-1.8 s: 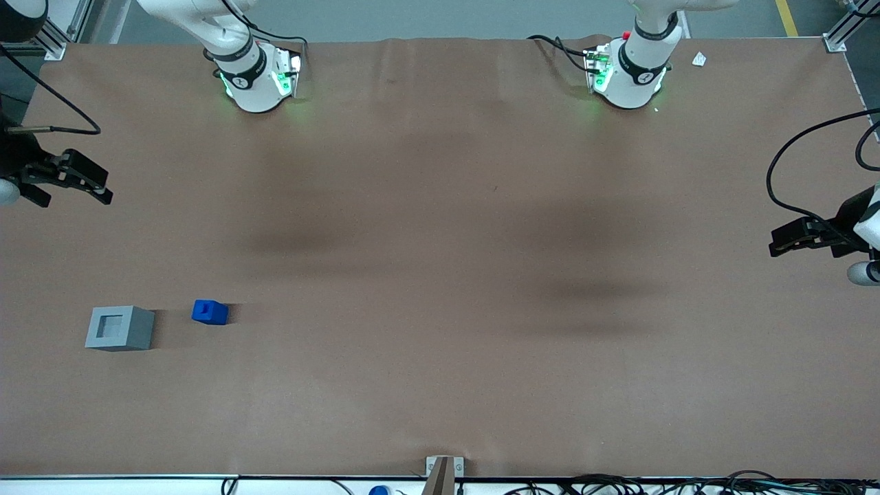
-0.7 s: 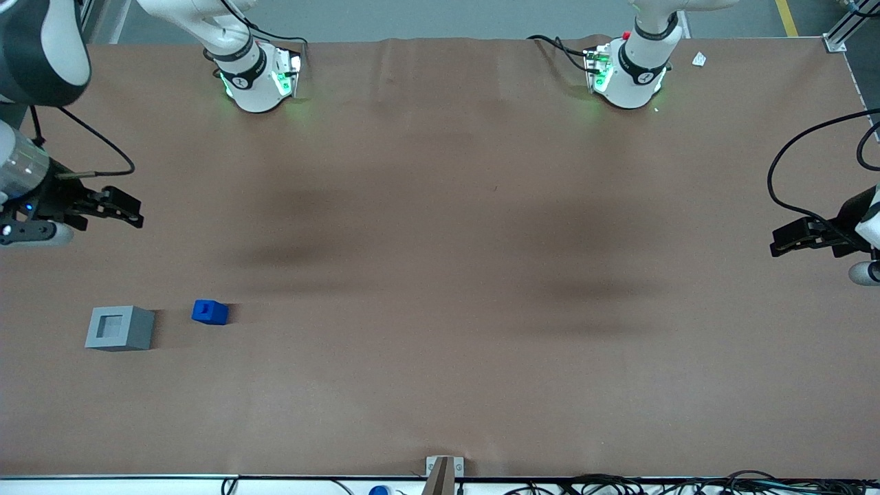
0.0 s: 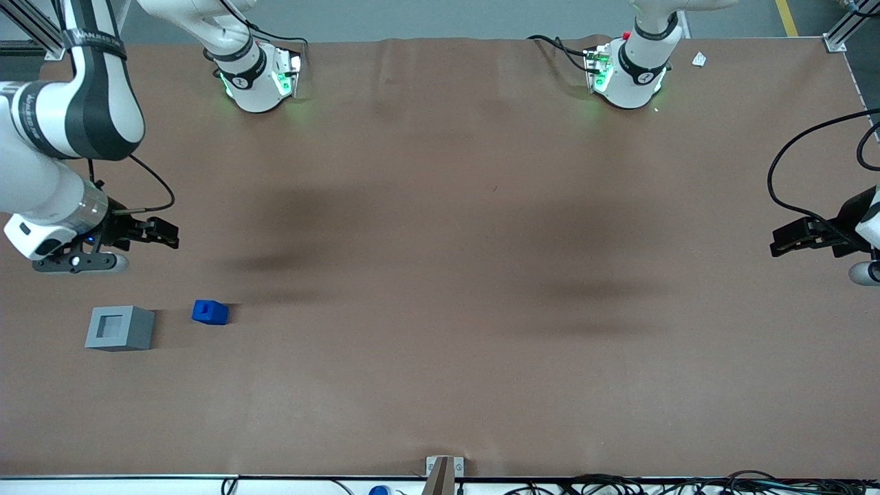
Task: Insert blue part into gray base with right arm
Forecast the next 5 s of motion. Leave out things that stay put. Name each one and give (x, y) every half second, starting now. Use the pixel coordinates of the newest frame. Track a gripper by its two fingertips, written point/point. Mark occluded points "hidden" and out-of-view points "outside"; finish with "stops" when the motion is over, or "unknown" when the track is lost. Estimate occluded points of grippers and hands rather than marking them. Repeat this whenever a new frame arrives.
blue part: (209, 312) (209, 312) (209, 312) (210, 313) (210, 313) (205, 314) (185, 313) (140, 305) (100, 301) (88, 316) (84, 326)
gripper: (131, 247)/(176, 244) (150, 275)/(191, 273) (167, 299)/(202, 298) (182, 306)/(213, 305) (193, 310)/(222, 309) (200, 311)/(220, 310) (166, 304)/(188, 304) (99, 282)/(122, 281) (86, 300)/(109, 297) (75, 318)/(98, 316) (74, 323)/(96, 322)

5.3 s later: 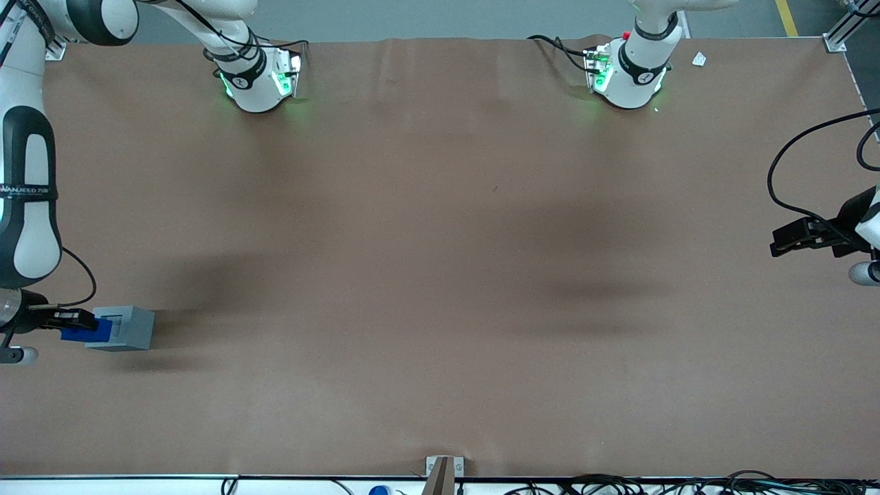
gripper: (75, 327)/(97, 327) (81, 328)/(103, 327) (82, 326)/(104, 326) (84, 324)/(106, 324) (85, 323)/(107, 322) (86, 321)/(108, 321) (86, 320)/(107, 320) (88, 321)/(110, 321) (87, 321)/(112, 321) (60, 318)/(102, 317) (46, 275)/(92, 274)

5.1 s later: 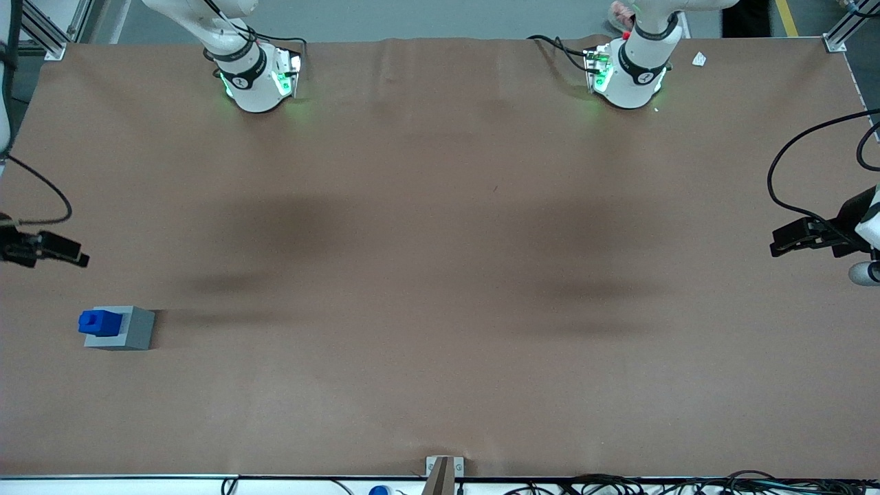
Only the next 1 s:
gripper: (41, 267)/(88, 266) (30, 196)/(80, 195) (47, 181)/(100, 179)

